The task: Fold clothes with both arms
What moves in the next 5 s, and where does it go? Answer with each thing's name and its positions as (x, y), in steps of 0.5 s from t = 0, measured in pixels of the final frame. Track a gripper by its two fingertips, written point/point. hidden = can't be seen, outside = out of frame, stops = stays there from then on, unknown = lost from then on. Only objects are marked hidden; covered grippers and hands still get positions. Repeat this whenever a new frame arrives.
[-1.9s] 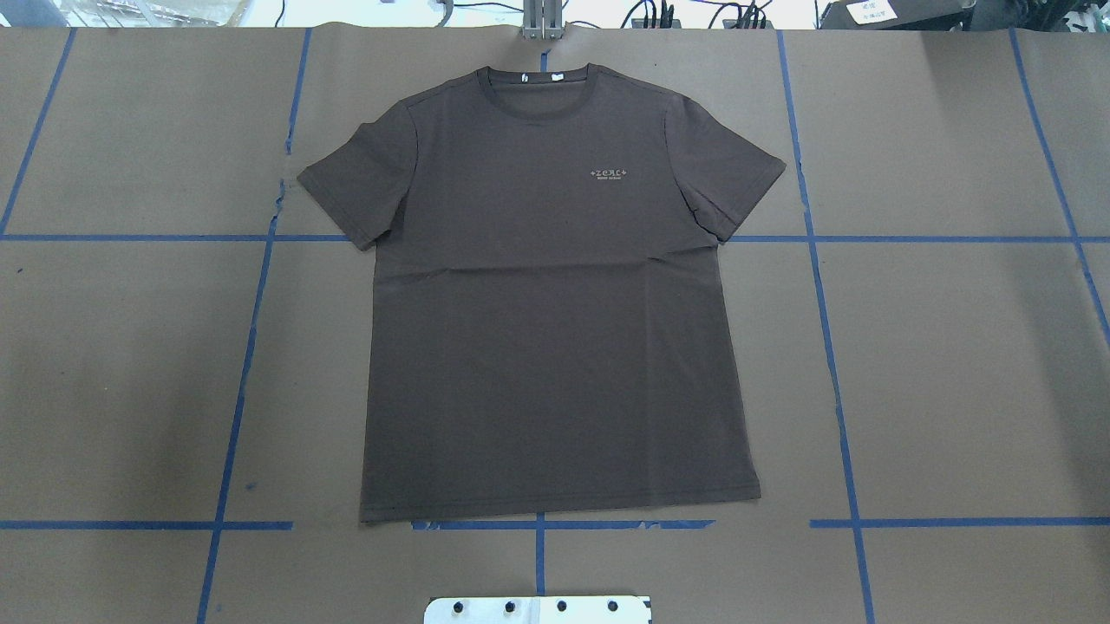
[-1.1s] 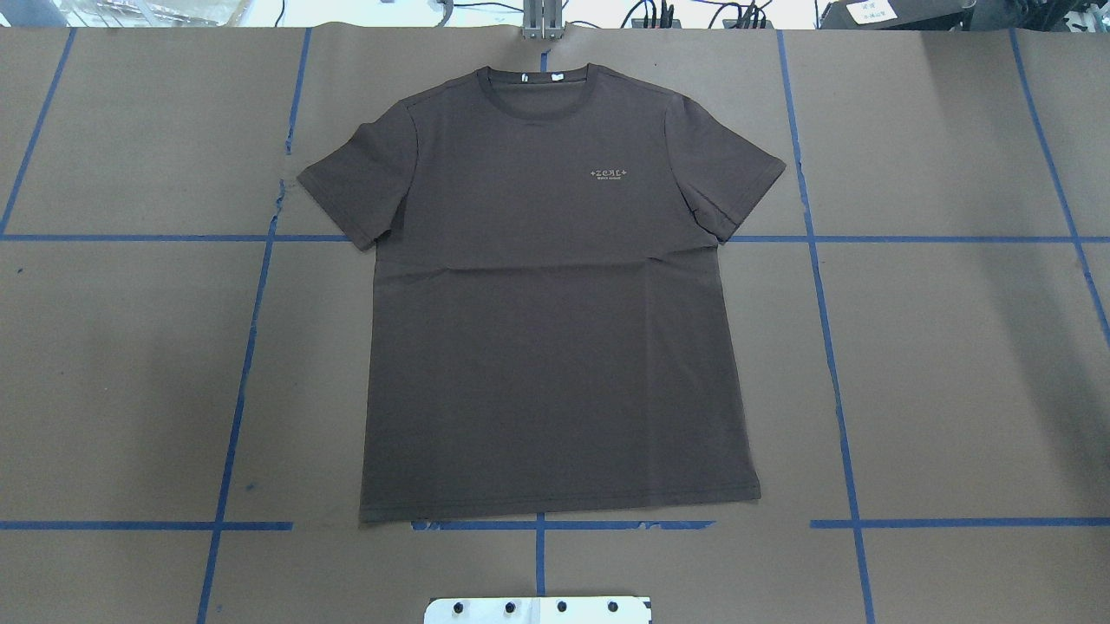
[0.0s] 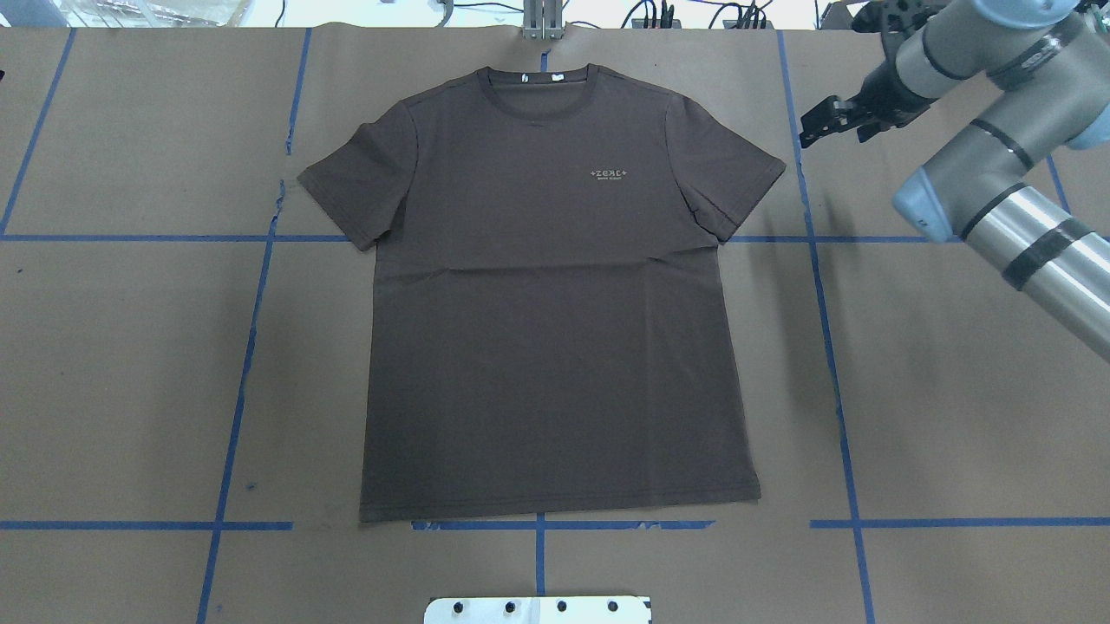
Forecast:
robot's left gripper: outside outside/(1, 73) outside/(3, 68) outside/(5, 65) outside/(5, 64) outside/(6, 60) outside/(7, 57) outside/(34, 50) (129, 84)/(191, 90) (237, 146)/(296, 142) (272, 169)/(329, 163)
robot's right gripper: (802, 144)/(855, 138) (749, 148)/(802, 144) (749, 162)/(798, 158) (756, 164)/(777, 162) (752, 151)/(753, 151) (679, 123)/(680, 123) (600, 144)/(604, 143) (585, 146)/(628, 139) (655, 123)/(716, 122) (740, 116)/(802, 110) (749, 123)/(810, 116)

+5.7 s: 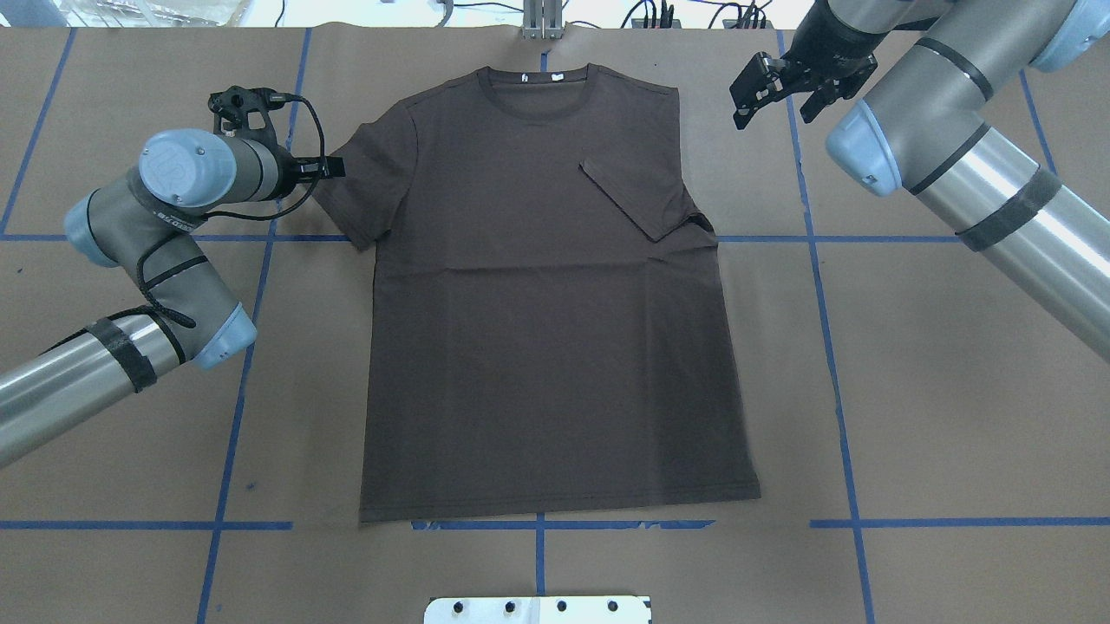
robot's left gripper: (280, 176)/(334, 171) (286, 176)/(335, 172) (306, 174)/(327, 172) (339, 157)/(341, 157) (405, 121)/(406, 120) (453, 137)/(455, 136) (465, 133)/(470, 132) (440, 155)/(492, 142) (349, 194)/(413, 192) (289, 211)/(362, 212) (290, 211)/(364, 211)
robot's right gripper: (739, 125)/(800, 119) (738, 125)/(799, 119) (738, 127)/(800, 121) (740, 129)/(801, 123) (742, 130)/(804, 124) (745, 132)/(806, 126) (745, 132)/(806, 126) (744, 152)/(807, 150) (725, 257)/(790, 262) (737, 382)/(798, 389) (714, 461)/(778, 467)

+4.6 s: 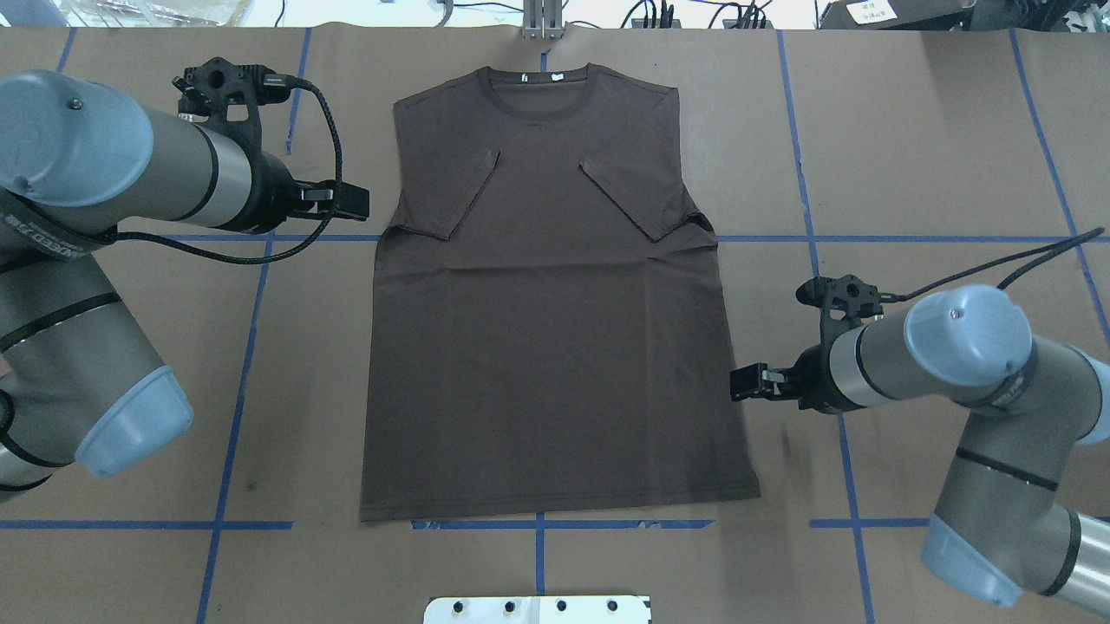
robot's left gripper: (288, 211)/(361, 212) (291, 210)/(365, 211) (293, 209)/(367, 210) (293, 210)/(367, 210) (293, 210)/(367, 210) (293, 210)/(367, 210) (291, 213)/(365, 212) (294, 330)/(365, 314) (321, 482)/(388, 452) (338, 524)/(402, 493) (349, 525)/(408, 496)
robot's right gripper: (734, 393)/(796, 401) (714, 466)/(778, 473) (719, 486)/(785, 491) (719, 492)/(778, 497) (726, 495)/(767, 499) (746, 493)/(749, 493) (743, 487)/(744, 487) (735, 473)/(736, 474) (730, 464)/(732, 464) (722, 459)/(723, 459) (721, 455)/(722, 455)

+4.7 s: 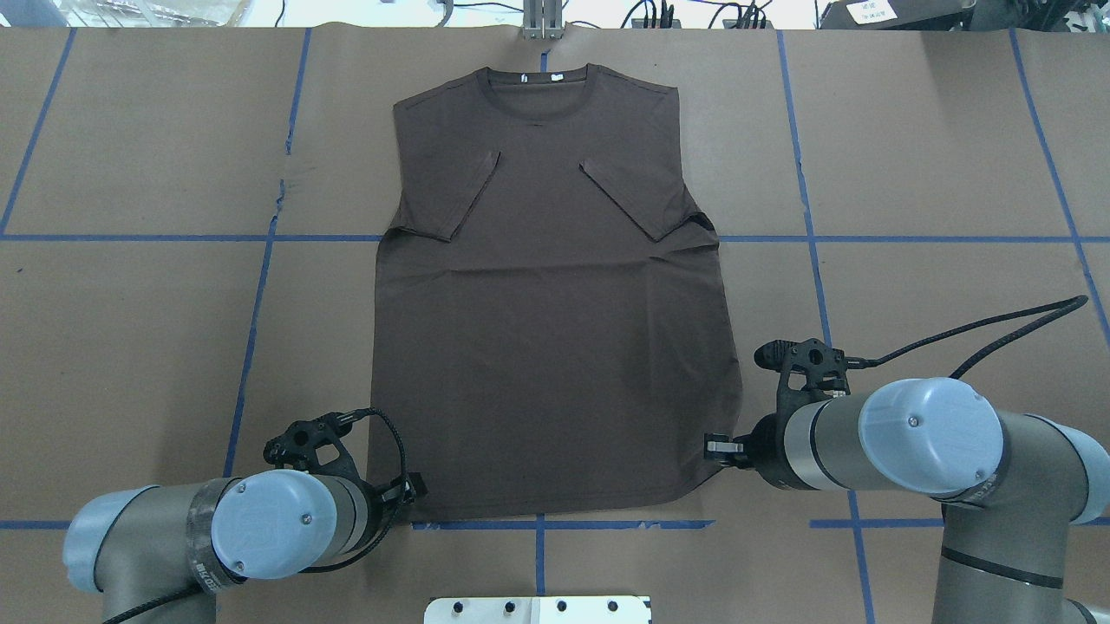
dark brown T-shirt: (550, 309) (548, 309) (541, 310) (541, 310) (541, 348) (538, 393) (536, 324) (531, 282) (525, 264) (524, 254) (524, 251)
robot's left gripper: (345, 526)/(408, 495) (354, 523)/(404, 499) (373, 515)/(387, 508) (382, 510)/(384, 509) (378, 535)/(380, 534) (361, 574)/(364, 573) (344, 455)/(347, 454) (337, 291)/(340, 290) (337, 206)/(339, 206) (346, 181)/(348, 180) (350, 176)/(352, 175)
robot's right gripper: (721, 458)/(722, 458) (721, 454)/(722, 454) (721, 452)/(722, 452) (726, 451)/(727, 451) (756, 494)/(757, 495) (773, 535)/(774, 535) (756, 398)/(757, 398) (725, 247)/(726, 247) (697, 177)/(698, 177) (680, 147)/(681, 148) (671, 136)/(672, 136)

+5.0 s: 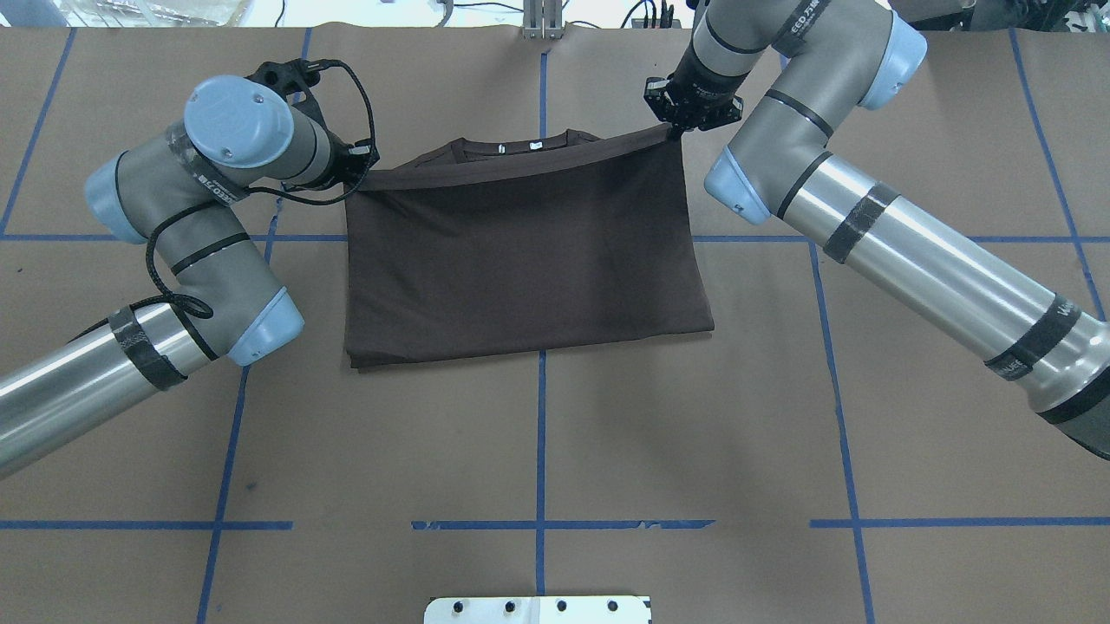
dark brown T-shirt: (524, 251) (525, 250) (525, 250) (525, 251) (525, 251) (525, 251) (525, 251) (525, 251) (525, 251) (574, 296) (624, 364)
robot's left gripper: (350, 176)/(352, 176) (352, 175)/(354, 175) (355, 173)/(358, 172) (337, 177)/(379, 163) (336, 171)/(395, 150) (344, 164)/(404, 141) (347, 166)/(408, 141) (347, 166)/(408, 141) (345, 167)/(406, 142) (342, 169)/(403, 144) (343, 179)/(405, 153)
robot's right gripper: (671, 136)/(673, 136) (665, 129)/(666, 130) (666, 127)/(667, 127) (649, 130)/(674, 135) (635, 180)/(692, 194) (655, 268)/(712, 283) (667, 305)/(725, 319) (670, 314)/(718, 325) (691, 318)/(700, 320) (729, 383)/(731, 384) (785, 572)/(788, 572)

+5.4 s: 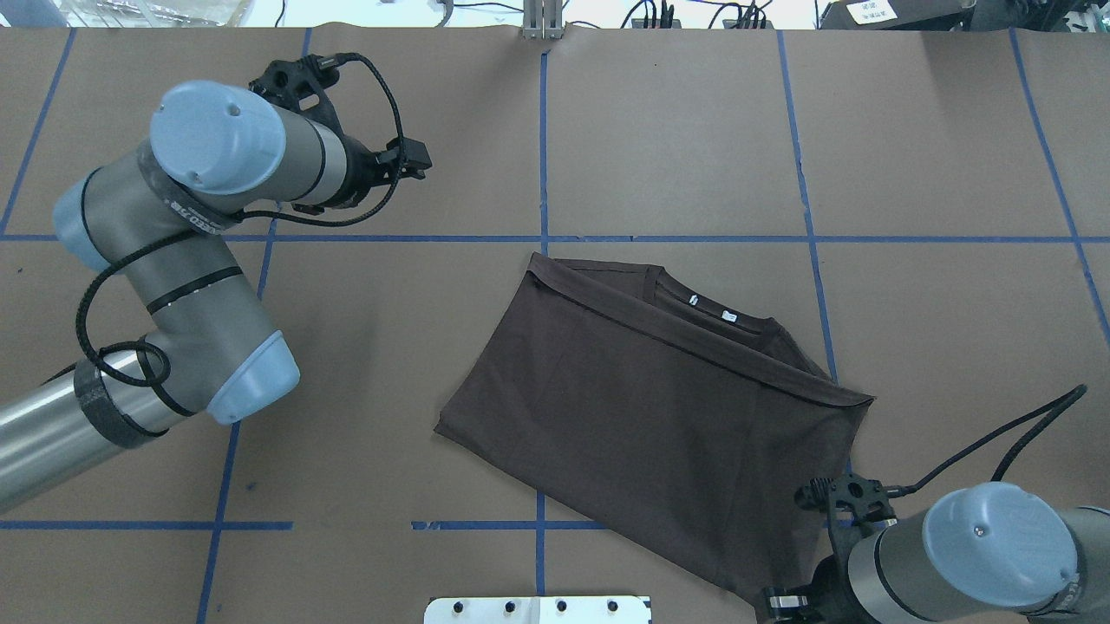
dark brown T-shirt: (663, 418) (663, 418) (663, 418) (663, 418) (661, 417) (643, 408) (590, 369) (546, 326) (539, 307) (536, 296) (536, 296)
robot's left gripper: (355, 198)/(417, 173) (407, 363)/(465, 331) (433, 453)/(479, 422) (435, 446)/(471, 421) (445, 429)/(450, 425) (435, 383)/(436, 382) (410, 271)/(411, 271) (424, 159)/(425, 158) (452, 132)/(457, 130) (426, 110)/(474, 91) (370, 144)/(434, 127)
robot's right gripper: (766, 622)/(803, 621) (708, 496)/(777, 506) (702, 415)/(769, 432) (703, 402)/(769, 420) (703, 402)/(770, 419) (706, 401)/(772, 419) (705, 401)/(771, 419) (706, 394)/(772, 412) (705, 392)/(771, 410) (686, 382)/(751, 400) (667, 376)/(734, 391)

